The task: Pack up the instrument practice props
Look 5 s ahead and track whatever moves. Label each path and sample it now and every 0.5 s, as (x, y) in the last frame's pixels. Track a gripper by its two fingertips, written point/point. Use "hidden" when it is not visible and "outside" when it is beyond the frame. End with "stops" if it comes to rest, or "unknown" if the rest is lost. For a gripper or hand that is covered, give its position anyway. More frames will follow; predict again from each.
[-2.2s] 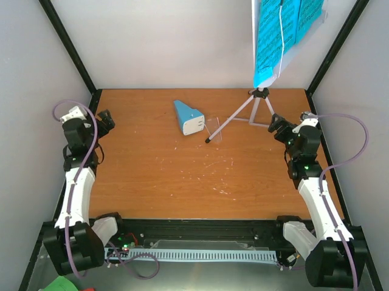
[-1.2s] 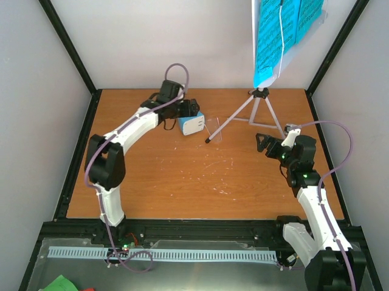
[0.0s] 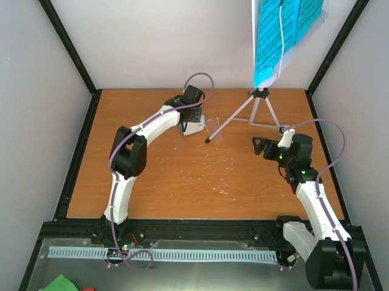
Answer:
blue metronome: (189, 118) (189, 118) (187, 122) (180, 138) (173, 155) (173, 155) (173, 155) (172, 155) (171, 156) stops
robot's left gripper: (187, 114)/(195, 115) (190, 113)/(195, 114) (188, 116)/(189, 117) (177, 137)/(178, 137) (161, 145)/(181, 150) (158, 116)/(180, 118) (167, 130)/(186, 133) (175, 131)/(191, 136) (176, 134)/(189, 138) (176, 136)/(184, 140) (174, 133)/(183, 136)
robot's right gripper: (253, 139)/(271, 142) (252, 140)/(269, 143) (251, 140)/(267, 144) (251, 140)/(268, 144) (251, 143)/(268, 147) (249, 141)/(265, 146) (246, 145)/(261, 150) (245, 148)/(261, 152) stops

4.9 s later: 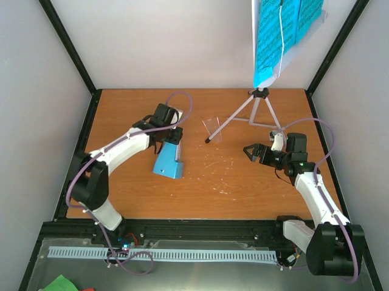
blue metronome: (170, 159) (177, 158) (184, 158) (184, 158) (184, 158) (184, 158) (184, 158) (184, 158) (185, 156) (185, 156) (189, 157)
robot's left gripper: (174, 133)/(182, 136) (183, 129)/(190, 134) (185, 133)/(192, 139) (179, 130)/(192, 140) (163, 126)/(182, 132) (155, 176)/(167, 167) (163, 177)/(171, 170) (167, 167)/(173, 162) (168, 158)/(175, 153) (165, 150)/(177, 145) (172, 143)/(182, 138)
robot's right gripper: (244, 149)/(259, 153) (245, 151)/(260, 155) (246, 150)/(262, 155) (246, 148)/(261, 151) (228, 148)/(241, 149) (197, 158)/(206, 157) (195, 146)/(204, 146) (194, 150)/(201, 150) (194, 160)/(202, 159) (208, 157)/(221, 155) (223, 155)/(241, 157)

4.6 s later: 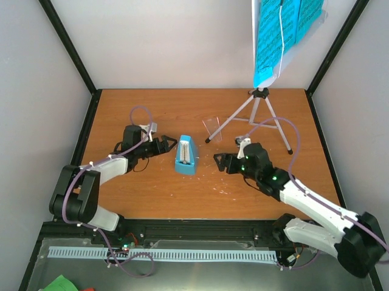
blue metronome: (185, 156) (190, 157) (195, 158) (201, 162) (206, 170) stops
robot's left gripper: (165, 146)/(177, 142) (174, 142)/(183, 138) (181, 143)/(189, 137) (190, 152)/(198, 148) (188, 153)/(198, 151) (147, 106)/(166, 110) (138, 126)/(160, 130) stops
robot's right gripper: (214, 156)/(230, 155) (223, 156)/(242, 158) (217, 157)/(233, 156) (215, 162)/(229, 155) (213, 168)/(227, 153) (207, 170)/(220, 152) (202, 168)/(216, 150) (200, 162)/(217, 147) (203, 162)/(217, 150) (204, 163)/(217, 152) (203, 162)/(215, 152)

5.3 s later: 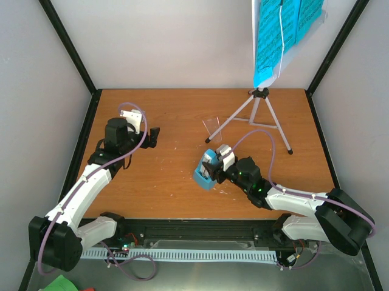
robot's left gripper: (137, 124)/(159, 129) (137, 124)/(159, 129) (137, 124)/(159, 129) (137, 124)/(159, 129) (137, 124)/(159, 129) (137, 124)/(159, 129) (138, 125)/(160, 130) (138, 125)/(160, 130) (143, 126)/(163, 131) (177, 164)/(186, 164) (178, 161)/(185, 162)
robot's right gripper: (203, 162)/(215, 152) (203, 163)/(214, 154) (204, 162)/(213, 154) (204, 162)/(213, 154) (203, 161)/(213, 154) (202, 161)/(211, 153) (201, 161)/(211, 153) (199, 163)/(213, 152) (214, 161)/(233, 149) (225, 172)/(243, 172) (217, 168)/(235, 168)

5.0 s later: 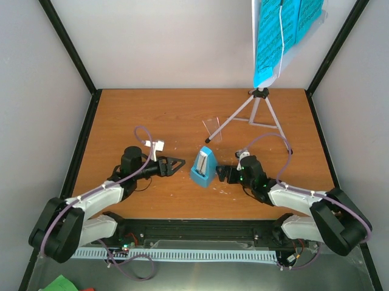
robot's left gripper: (177, 161)/(185, 162) (170, 158)/(181, 163) (182, 151)/(195, 160) (190, 149)/(200, 158) (194, 150)/(202, 159) (194, 151)/(201, 158) (194, 151)/(201, 157) (194, 151)/(201, 157) (189, 153)/(201, 163) (184, 163)/(195, 172) (187, 164)/(197, 171)
robot's right gripper: (217, 167)/(234, 168) (211, 164)/(228, 162) (227, 157)/(245, 157) (229, 161)/(247, 162) (229, 160)/(247, 162) (229, 161)/(247, 162) (229, 161)/(247, 162) (229, 161)/(247, 162) (227, 162)/(245, 163) (220, 163)/(233, 165) (212, 161)/(224, 162)

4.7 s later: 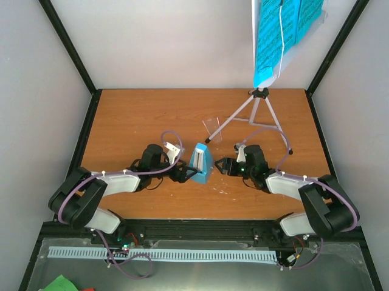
clear plastic metronome cover: (213, 129) (213, 129) (213, 129) (213, 129) (213, 129) (212, 128) (211, 127) (212, 128) (213, 130) (219, 142) (221, 144)
robot's left gripper: (186, 164)/(197, 171) (186, 165)/(196, 173) (182, 165)/(193, 170) (137, 110)/(154, 112) (123, 127)/(144, 127) stops
robot's right gripper: (215, 163)/(227, 164) (206, 158)/(217, 158) (217, 152)/(229, 152) (221, 146)/(230, 147) (218, 140)/(227, 141) (218, 138)/(226, 139) (215, 136)/(226, 137) (216, 135)/(226, 136) (219, 138)/(227, 139) (226, 151)/(235, 151) (224, 150)/(233, 149)

